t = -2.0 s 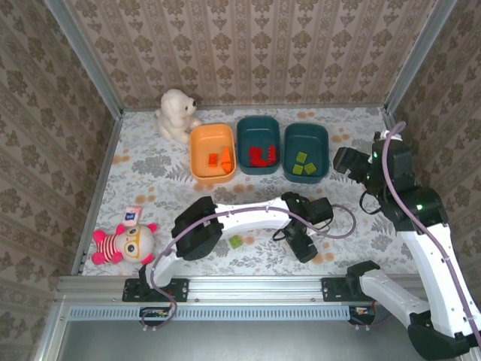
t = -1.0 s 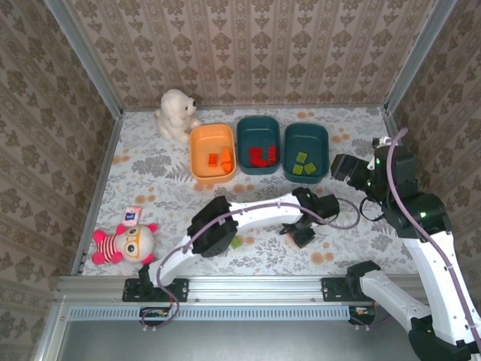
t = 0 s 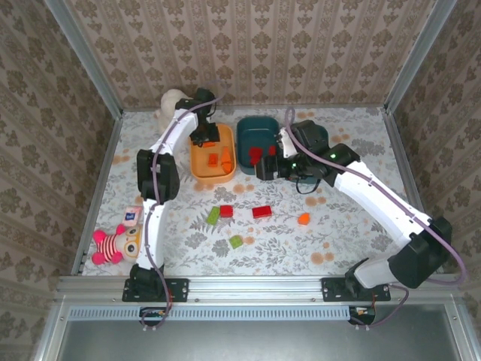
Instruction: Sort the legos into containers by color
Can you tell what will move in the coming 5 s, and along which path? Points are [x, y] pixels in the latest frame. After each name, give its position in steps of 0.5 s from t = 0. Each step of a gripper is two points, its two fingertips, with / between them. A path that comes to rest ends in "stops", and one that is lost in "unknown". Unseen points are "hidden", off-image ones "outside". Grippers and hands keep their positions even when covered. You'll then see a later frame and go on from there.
square green lego brick: [236, 241] [236, 241] [236, 241] [236, 241] [238, 243] hidden [302, 144] [298, 148] [292, 149] stops
robot's left gripper: [203, 143]/[214, 142] [206, 150]/[221, 146] [193, 143]/[211, 137] [162, 200]/[182, 190] [160, 206]/[180, 194] [195, 204]/[216, 199] [235, 188]/[255, 188] [232, 189]/[252, 189] [236, 196]/[255, 202] [252, 203]/[268, 219] [255, 211]/[262, 219]
robot's right gripper: [259, 172]/[280, 171] [252, 178]/[273, 175] [233, 232]/[250, 218] [230, 251]/[246, 238] [233, 244]/[240, 239] [267, 177]/[275, 176] [299, 142]/[307, 143] [293, 147]/[300, 148] [289, 138]/[304, 141] [299, 149]/[320, 155] [312, 166]/[332, 173]

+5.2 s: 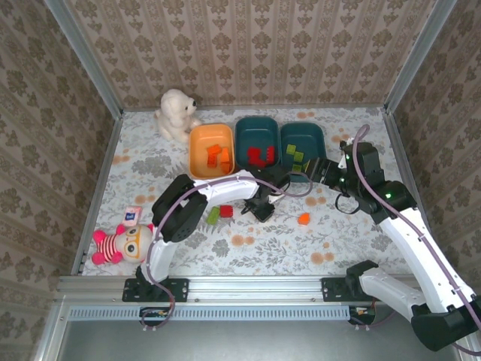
robot's left gripper: [256, 211]/[262, 217] [245, 159]/[253, 161] [249, 142]/[257, 142] [249, 144]/[262, 142] [237, 126]/[251, 122] [171, 186]/[184, 175] [148, 221]/[161, 207] [148, 227]/[161, 213] [146, 232]/[160, 218] [148, 232]/[161, 218] [175, 219]/[189, 208]
robot's right gripper: [311, 167]/[331, 174] [310, 165]/[330, 171] [306, 169]/[326, 174] [307, 173]/[327, 178] [282, 184]/[302, 183] [218, 226]/[233, 211] [197, 231]/[213, 222] [203, 226]/[223, 226] [207, 217]/[221, 220] [210, 215]/[217, 215] [244, 162]/[252, 162]

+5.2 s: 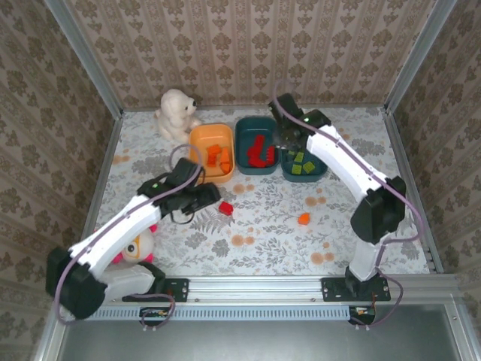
small orange lego brick: [304, 219] [304, 219] [304, 219] [304, 219] [304, 219] hidden hidden [222, 139] [214, 139] stops
robot's left gripper: [199, 204]/[215, 196] [249, 182]/[266, 182] [269, 181]/[285, 183] [286, 197]/[302, 205] [298, 214]/[314, 225] [300, 216]/[308, 222] [288, 195]/[295, 199] [224, 138]/[232, 138] [208, 135]/[215, 134] [207, 137]/[218, 135] [195, 135]/[211, 130]
robot's right gripper: [280, 142]/[287, 143] [303, 140]/[309, 141] [299, 145]/[311, 147] [319, 113]/[338, 120] [349, 142]/[372, 154] [346, 148]/[368, 159] [335, 152]/[356, 161] [267, 170]/[283, 172] [252, 171]/[267, 173] [245, 174]/[260, 174] [224, 198]/[239, 186]

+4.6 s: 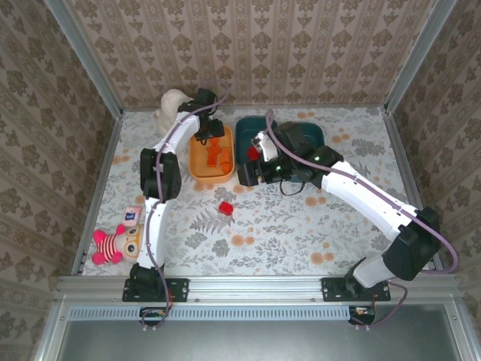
small red lego brick: [225, 208] [225, 208] [225, 208] hidden [221, 205] [220, 205] hidden [248, 135] [247, 137] [246, 140] [246, 142]
robot's left gripper: [206, 137]/[219, 135] [186, 139]/[202, 132] [167, 205]/[184, 195] [168, 207]/[184, 196] [170, 207]/[186, 197] [175, 207]/[191, 198] [200, 193]/[217, 187] [201, 164]/[218, 158] [200, 162]/[216, 155] [183, 166]/[207, 156] [141, 179]/[170, 169]
robot's right gripper: [238, 178]/[254, 176] [220, 204]/[235, 191] [218, 217]/[232, 202] [220, 216]/[233, 202] [213, 208]/[228, 200] [217, 203]/[224, 199] [245, 132]/[252, 133] [243, 129]/[249, 131] [242, 132]/[253, 136] [246, 114]/[270, 120] [330, 156]/[359, 164]

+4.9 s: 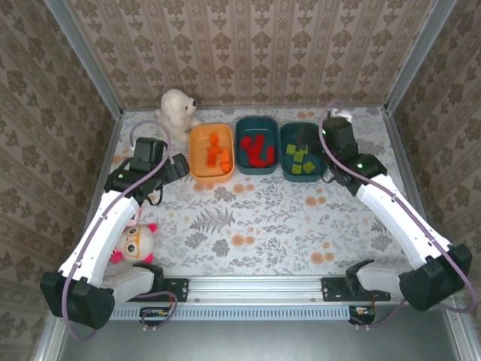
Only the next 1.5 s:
teal container with green legos: [304, 152] [303, 148] [302, 144] [301, 141]
square green lego brick: [296, 169] [296, 166] [296, 163] [295, 159]
square green lego brick: [309, 167] [308, 164] [308, 160] [307, 157]
robot's left gripper: [153, 176]/[180, 165] [134, 195]/[161, 191] [138, 172]/[164, 169] [143, 173]/[169, 172]
robot's right gripper: [306, 133]/[335, 140] [333, 173]/[361, 176] [326, 165]/[352, 167] [321, 168]/[347, 168]

